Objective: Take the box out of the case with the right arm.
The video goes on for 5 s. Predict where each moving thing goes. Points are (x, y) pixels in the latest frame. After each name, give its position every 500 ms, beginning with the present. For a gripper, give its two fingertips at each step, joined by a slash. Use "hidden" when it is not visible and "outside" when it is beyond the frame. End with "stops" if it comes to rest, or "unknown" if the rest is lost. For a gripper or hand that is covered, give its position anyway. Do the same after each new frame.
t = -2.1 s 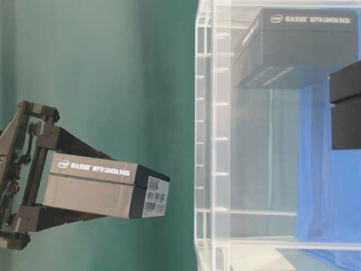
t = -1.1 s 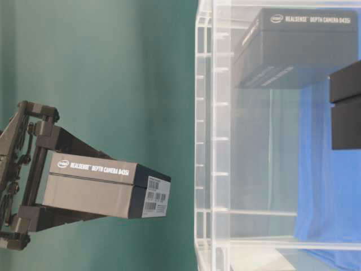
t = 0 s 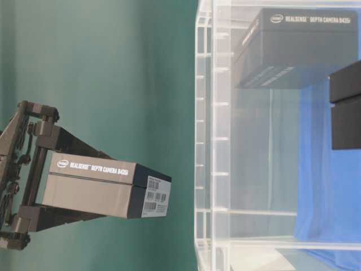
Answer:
black RealSense camera box: (107, 186) (95, 194) (77, 214) (67, 228) (65, 234) (130, 240) (252, 249) (342, 254) (350, 247) (352, 252) (351, 244)
robot's right gripper: (99, 212)/(109, 164) (90, 222)/(102, 171) (66, 243)/(83, 179) outside/(50, 182) outside/(44, 180) outside/(119, 195) outside/(263, 204) outside outside outside outside/(268, 171)

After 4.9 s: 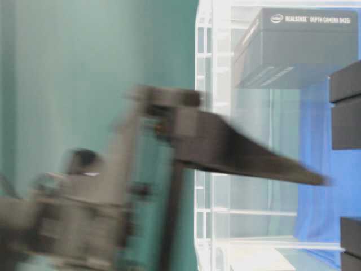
robot's right gripper: outside/(304, 174) outside/(199, 161) (163, 181)/(165, 62) outside outside outside outside outside outside outside (152, 73)/(159, 10)

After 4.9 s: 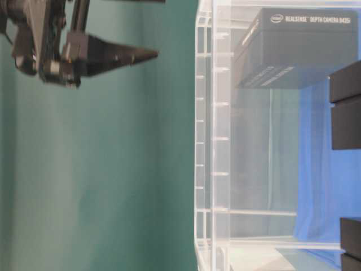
robot's right gripper: (152, 60)/outside (156, 87)/(162, 23) (156, 86)/(162, 23) (156, 86)/(162, 23) (156, 86)/(162, 23) (156, 87)/(162, 23) (156, 87)/(162, 23) (165, 93)/(171, 26) (195, 90)/(199, 24) (243, 93)/(245, 27) (260, 95)/(262, 29)

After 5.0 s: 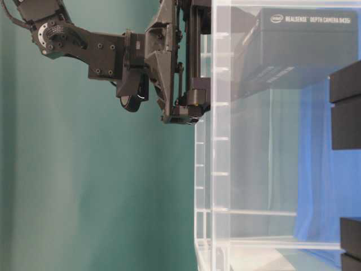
black RealSense camera box: (296, 49) (296, 49) (263, 48) (231, 47) (173, 43) (110, 37) (99, 35) (99, 35) (98, 34) (96, 33) (84, 24)
robot's right gripper: (260, 95)/(262, 29) (260, 84)/(262, 38) (259, 85)/(262, 38) (225, 79)/(226, 32) (141, 75)/(141, 27) (77, 66)/(78, 16) (76, 65)/(76, 15) (76, 64)/(76, 15) (76, 64)/(76, 15) (75, 64)/(75, 14) (56, 52)/outside

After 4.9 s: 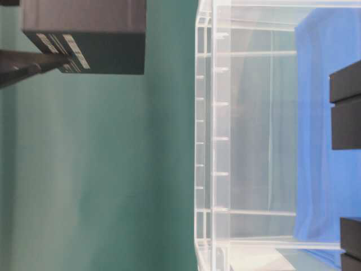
black RealSense camera box: (87, 27) (73, 10) (71, 7) (93, 6) (216, 7) (298, 8) (319, 8) (340, 7) (349, 7) stops
robot's right gripper: (63, 57)/(64, 1) outside outside outside outside outside outside outside (320, 0)/outside outside outside

